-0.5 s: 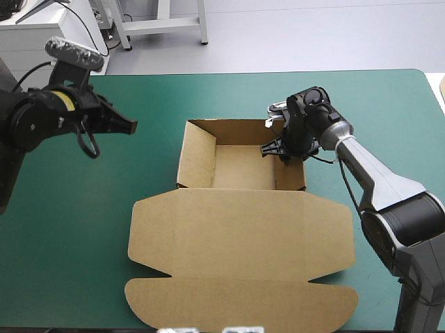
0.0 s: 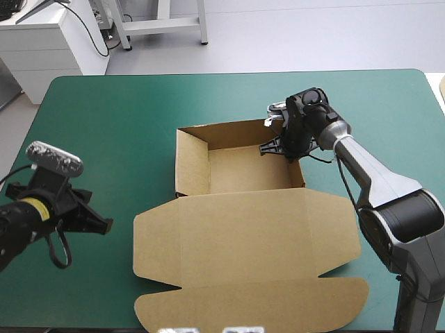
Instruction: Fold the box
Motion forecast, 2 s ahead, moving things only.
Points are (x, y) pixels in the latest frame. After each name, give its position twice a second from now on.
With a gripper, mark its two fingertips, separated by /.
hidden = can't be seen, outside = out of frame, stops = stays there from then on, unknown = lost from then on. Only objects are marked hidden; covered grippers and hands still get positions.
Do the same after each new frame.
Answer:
brown cardboard box: (248, 234) (299, 212) (367, 210) stops
left gripper: (112, 221)/(107, 232) (111, 295)/(106, 307) (108, 309)/(103, 321) stops
right gripper: (289, 163)/(295, 162) (350, 147)/(355, 147) outside outside (413, 155)/(412, 162)

